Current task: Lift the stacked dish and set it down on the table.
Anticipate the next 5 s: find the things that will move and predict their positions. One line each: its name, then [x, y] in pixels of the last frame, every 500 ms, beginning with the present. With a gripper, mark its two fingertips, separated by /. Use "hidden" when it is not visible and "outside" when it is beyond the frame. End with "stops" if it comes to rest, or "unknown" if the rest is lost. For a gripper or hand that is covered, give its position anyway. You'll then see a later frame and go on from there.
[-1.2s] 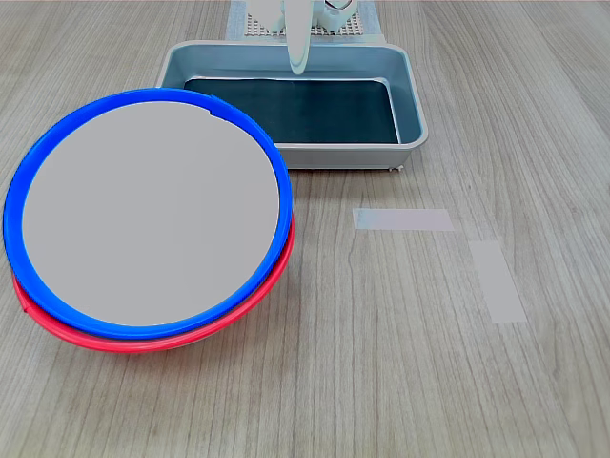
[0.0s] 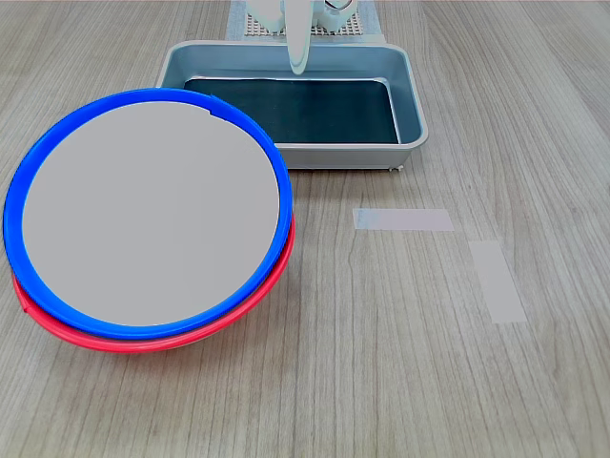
blue-rimmed white bowl: [148, 214] [148, 214] [148, 214] [148, 214] [141, 189] [360, 158] [426, 184] [438, 224] [448, 257] stops
white robot gripper: [297, 68]/[298, 73] [251, 85]/[259, 87] [205, 102]/[220, 101] [170, 121]/[187, 114] [167, 107]/[179, 101] [313, 74]/[312, 75] [355, 91]/[346, 91] [361, 120]/[348, 118] [340, 114]/[329, 112] [285, 58]/[287, 63] [284, 65]/[286, 71]

